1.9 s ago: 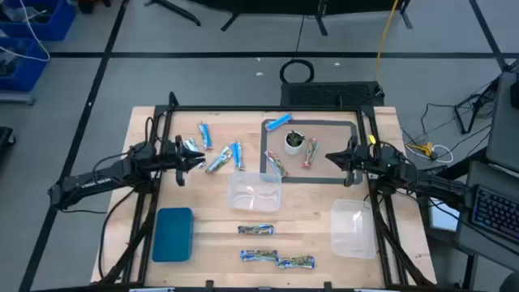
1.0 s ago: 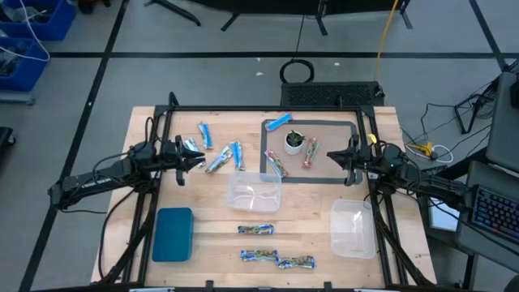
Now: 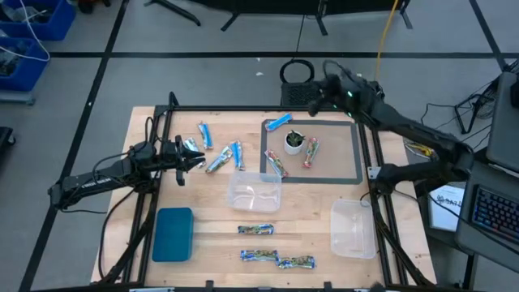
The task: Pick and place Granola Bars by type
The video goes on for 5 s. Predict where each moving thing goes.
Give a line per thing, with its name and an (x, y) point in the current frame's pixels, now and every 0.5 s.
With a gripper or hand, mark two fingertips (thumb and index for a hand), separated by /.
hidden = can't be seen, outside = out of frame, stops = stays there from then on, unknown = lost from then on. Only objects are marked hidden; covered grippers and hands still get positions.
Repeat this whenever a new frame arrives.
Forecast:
robot's right gripper: (311, 81)/(311, 81) (285, 84)/(285, 84) (283, 110)/(283, 109) (281, 120)/(282, 118) (279, 126)/(283, 118) (281, 122)/(284, 115) (283, 123)/(286, 117) (284, 123)/(286, 120) (284, 122)/(284, 122) (282, 122)/(283, 120) (282, 126)/(285, 119)

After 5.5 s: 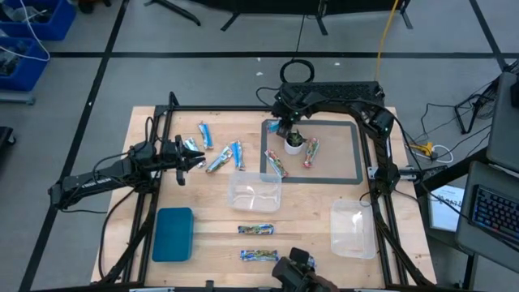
blue and red granola bar: (280, 124) (280, 124) (279, 123) (278, 123) (279, 123) (278, 125) (278, 122) (278, 118) (281, 107) (297, 101) (320, 106)
operator's hand: (307, 286)/(309, 273) (304, 286)/(307, 274) (298, 287)/(298, 274) (300, 284)/(303, 269) (302, 284)/(306, 270) (298, 290)/(302, 280) (299, 290)/(302, 281) (300, 290)/(302, 282) outside outside outside
robot's right gripper: (283, 124)/(284, 121) (283, 123)/(283, 123) (278, 123)/(278, 122) (277, 126)/(279, 118) (281, 125)/(282, 119) (281, 127)/(281, 127) (278, 125)/(278, 125) (277, 117)/(277, 117) (277, 104)/(277, 104) (295, 100)/(295, 100) (319, 106)/(319, 106)

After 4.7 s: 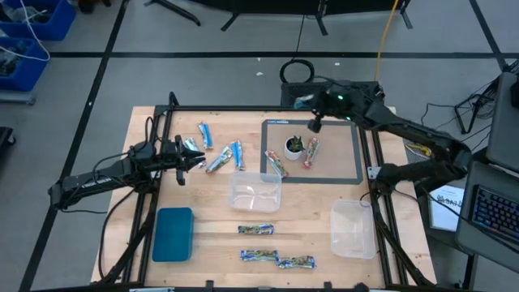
blue and red granola bar: (307, 101) (329, 110) (338, 118) (333, 128) (333, 140) (330, 160) (324, 182) (326, 194) (331, 199) (335, 205) (345, 215)
robot's right gripper: (305, 101)/(305, 101) (327, 110)/(327, 110) (335, 116)/(335, 116) (326, 128)/(326, 128) (330, 139)/(330, 139) (326, 159)/(326, 159) (321, 181)/(321, 181) (323, 194)/(323, 194) (329, 201)/(329, 201) (332, 205)/(332, 205) (345, 219)/(345, 219)

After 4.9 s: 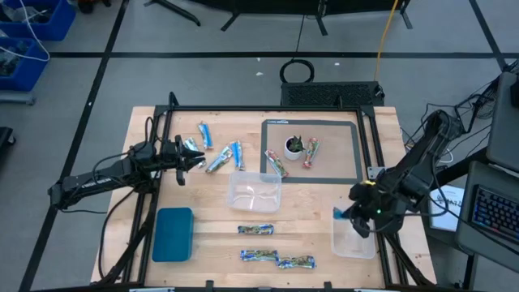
blue and red granola bar: (343, 214) (353, 221) stops
robot's right gripper: (343, 216)/(343, 216) (357, 222)/(357, 222) (353, 221)/(353, 221) (351, 221)/(352, 220) (343, 216)/(346, 211) (309, 185)/(311, 179) (286, 173)/(288, 168) (281, 175)/(282, 169) (279, 178)/(281, 172) (286, 172)/(286, 168) (286, 172)/(286, 171)

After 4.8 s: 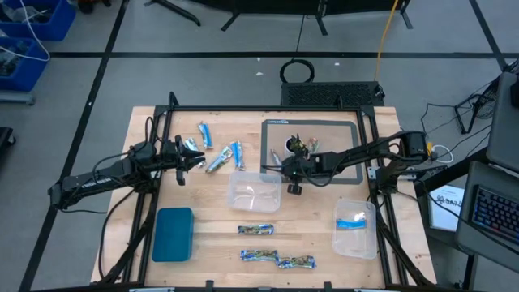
blue and red granola bar: (279, 163) (279, 163) (273, 161) (266, 159) (261, 158) (267, 159) (290, 150) (298, 147) (307, 144) (314, 141) (313, 153)
robot's right gripper: (286, 171)/(286, 171) (286, 171)/(286, 171) (284, 169)/(284, 169) (283, 164)/(283, 164) (272, 165)/(272, 165) (281, 163)/(281, 163) (308, 158)/(308, 158) (319, 161)/(319, 161) (320, 155)/(320, 155) (324, 154)/(324, 154) (327, 166)/(327, 166)

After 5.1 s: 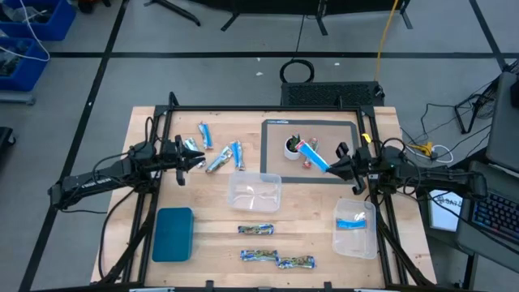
blue and red granola bar: (312, 157) (312, 160) (317, 170) (325, 190) (335, 214) (350, 227) (349, 229) (344, 230) (340, 230) (347, 235) (350, 235)
robot's right gripper: (327, 168)/(327, 168) (328, 171)/(328, 171) (325, 169)/(325, 169) (341, 200)/(341, 200) (345, 214)/(345, 214) (355, 230)/(355, 230) (356, 223)/(356, 223) (345, 228)/(345, 228) (340, 233)/(340, 233) (353, 240)/(353, 240) (361, 238)/(361, 238)

